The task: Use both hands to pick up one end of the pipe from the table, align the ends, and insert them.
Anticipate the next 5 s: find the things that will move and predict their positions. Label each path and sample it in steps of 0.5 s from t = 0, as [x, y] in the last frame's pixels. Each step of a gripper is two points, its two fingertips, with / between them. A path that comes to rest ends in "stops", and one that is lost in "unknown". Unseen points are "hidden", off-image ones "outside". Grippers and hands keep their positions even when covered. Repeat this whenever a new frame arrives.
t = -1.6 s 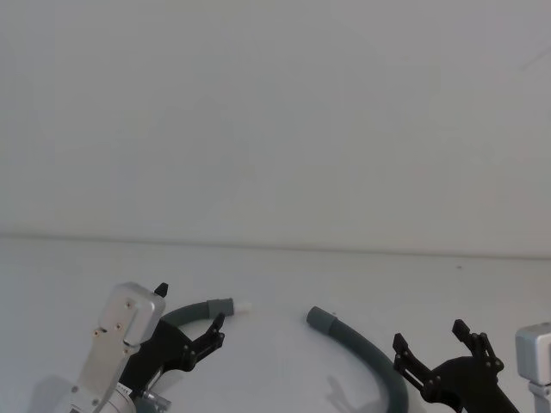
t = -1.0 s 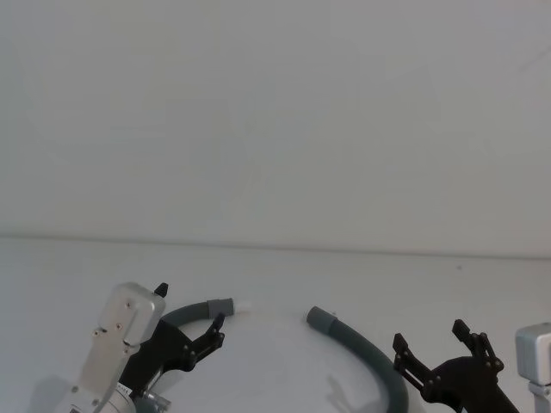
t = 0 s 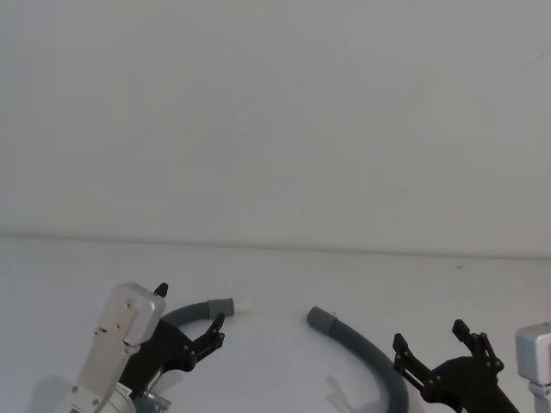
robot's left gripper: [169, 286]/[222, 316] [169, 286]/[222, 316] [169, 286]/[222, 316] [169, 286]/[222, 316] [169, 286]/[222, 316] [169, 286]/[222, 316] [169, 286]/[222, 316] [168, 286]/[221, 316] [160, 285]/[211, 314] [152, 278]/[201, 307] [149, 287]/[194, 315]

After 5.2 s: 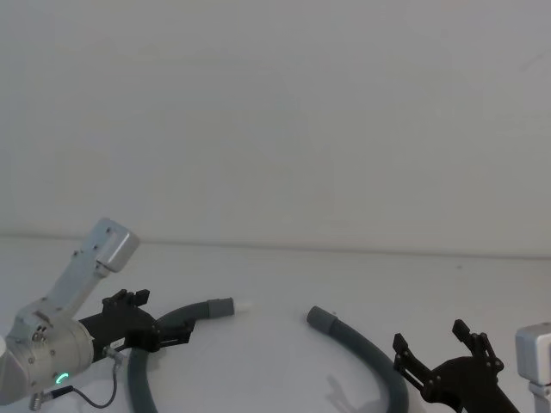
robot's left gripper: [150, 293]/[194, 322] [148, 303]/[190, 329] [147, 299]/[188, 323] [143, 309]/[184, 333] [141, 318]/[181, 340] [142, 325]/[181, 346] [147, 328]/[175, 344] [154, 332]/[166, 339] stops
robot's right gripper: [395, 337]/[453, 322] [395, 337]/[453, 322] [395, 337]/[453, 322] [395, 337]/[453, 322] [395, 337]/[453, 322] [395, 337]/[453, 322] [395, 337]/[453, 322] [395, 337]/[453, 322] [395, 337]/[453, 322] [390, 336]/[448, 319] [359, 332]/[412, 302]

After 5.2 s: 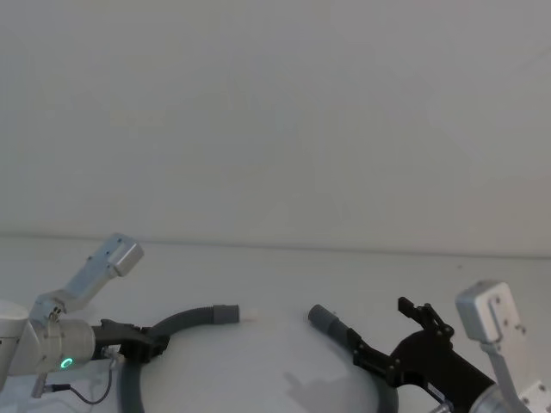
gray corrugated hose: [260, 359] [260, 359] [260, 359] [260, 359] [260, 359] [260, 359] [260, 360] [260, 361] [261, 359] [266, 353] [270, 348]
robot's left gripper: [154, 333]/[166, 339] [154, 333]/[166, 339] [154, 333]/[166, 339] [154, 333]/[166, 339] [154, 333]/[166, 339] [154, 333]/[166, 339] [154, 333]/[166, 339] [154, 333]/[166, 340] [156, 330]/[168, 337] [168, 309]/[178, 318] [173, 298]/[182, 310]
robot's right gripper: [347, 333]/[396, 301] [340, 329]/[386, 301] [345, 340]/[391, 316] [351, 356]/[396, 333] [354, 371]/[399, 346] [352, 379]/[396, 354] [360, 376]/[385, 361] [368, 373]/[379, 366] [368, 373]/[379, 367] [365, 356]/[375, 349] [365, 344]/[375, 336]

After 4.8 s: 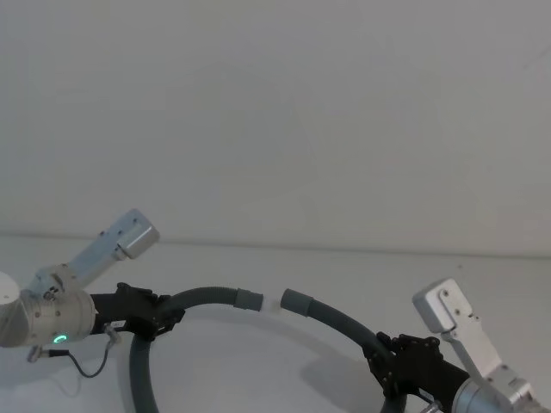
gray corrugated hose: [269, 350] [271, 345] [276, 338] [282, 332] [288, 331] [295, 330] [299, 327] [300, 325] stops
robot's left gripper: [172, 301]/[181, 312] [170, 292]/[179, 303] [160, 277]/[169, 288] [175, 265]/[184, 276] [195, 266]/[202, 278] [190, 266]/[197, 279] [179, 262]/[187, 275] [173, 257]/[182, 270] [176, 256]/[184, 269] [181, 257]/[189, 270] [185, 257]/[193, 271]
robot's right gripper: [364, 347]/[375, 339] [370, 344]/[380, 335] [385, 345]/[395, 335] [392, 334]/[402, 324] [394, 322]/[404, 312] [405, 320]/[415, 310] [422, 317]/[433, 307] [428, 321]/[439, 311] [427, 324]/[437, 313] [423, 323]/[433, 313] [420, 321]/[431, 311]

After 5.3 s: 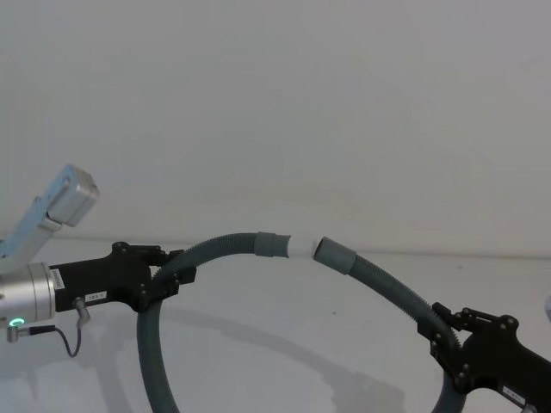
robot's right gripper: [419, 321]/[429, 310] [418, 324]/[429, 313] [419, 324]/[429, 313] [419, 323]/[429, 313] [417, 323]/[428, 313] [416, 323]/[426, 313] [417, 321]/[427, 310] [418, 320]/[428, 310] [413, 325]/[423, 314] [410, 330]/[420, 318] [407, 332]/[417, 320]

